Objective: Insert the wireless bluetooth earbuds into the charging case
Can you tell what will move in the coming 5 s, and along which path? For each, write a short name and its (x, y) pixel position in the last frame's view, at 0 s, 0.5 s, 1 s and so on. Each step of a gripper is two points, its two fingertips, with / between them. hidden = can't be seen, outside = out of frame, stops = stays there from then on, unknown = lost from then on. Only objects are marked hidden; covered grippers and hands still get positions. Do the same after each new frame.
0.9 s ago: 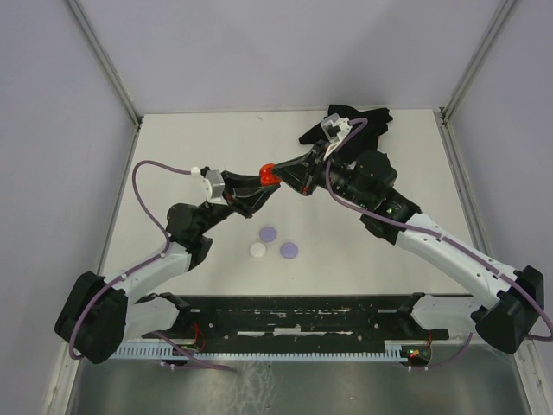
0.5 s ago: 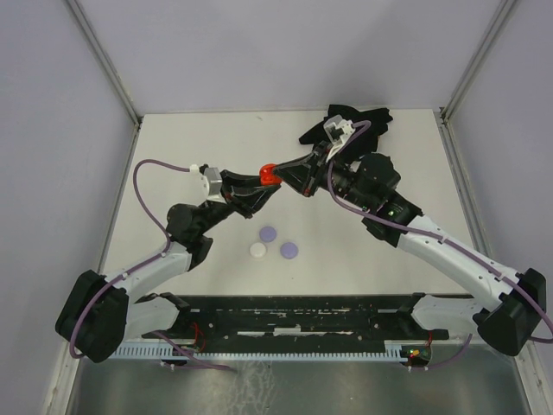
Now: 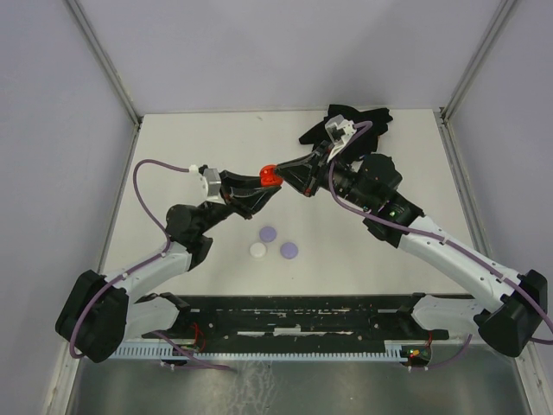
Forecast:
red earbud: hidden hidden hidden hidden (364, 184) (364, 184) (364, 184) (360, 186) (349, 195) hidden hidden
robot's left gripper: (277, 177)/(279, 183) (276, 174)/(279, 180) (275, 173)/(278, 178) (267, 177)/(271, 181) (264, 183)/(268, 188) (264, 185)/(268, 189) (264, 185)/(268, 189) (264, 184)/(268, 189) (268, 185)/(272, 190) (272, 188)/(275, 193) (273, 187)/(276, 193)
robot's right gripper: (275, 168)/(276, 167) (274, 171)/(275, 170) (274, 176)/(284, 167) (302, 153)/(323, 146) (336, 171)/(357, 172) (359, 177)/(372, 180) (361, 183)/(369, 185) (362, 185)/(365, 185) (348, 192)/(351, 192) (324, 172)/(327, 171) (290, 172)/(293, 170)

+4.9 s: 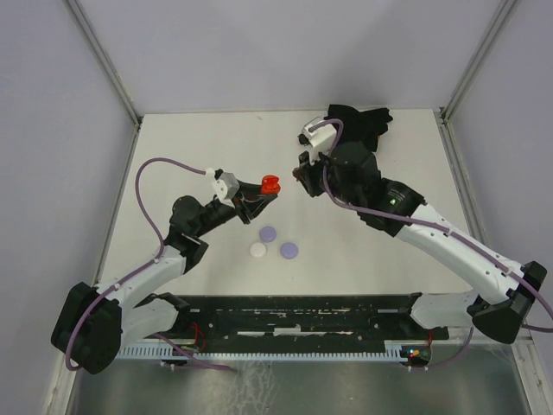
red charging case: (270, 184) (270, 184) (270, 185) (270, 186) (270, 186) (275, 189) (279, 181) (279, 181) (267, 196) (253, 219) (251, 236)
robot's left gripper: (273, 187)/(276, 193) (273, 187)/(277, 193) (274, 188)/(277, 193) (274, 188)/(277, 194) (274, 188)/(277, 194) (279, 194)/(282, 200) (285, 186)/(287, 192) (285, 181)/(288, 186) (273, 203)/(277, 203) (252, 232)/(257, 230) (242, 239)/(255, 234)
robot's right gripper: (296, 170)/(298, 168) (271, 179)/(273, 176) (268, 181)/(270, 179) (267, 185)/(269, 182) (267, 186)/(279, 174) (275, 178)/(290, 159) (270, 190)/(280, 174) (277, 187)/(285, 172) (294, 188)/(311, 175) (312, 204)/(333, 193) (330, 204)/(355, 193)

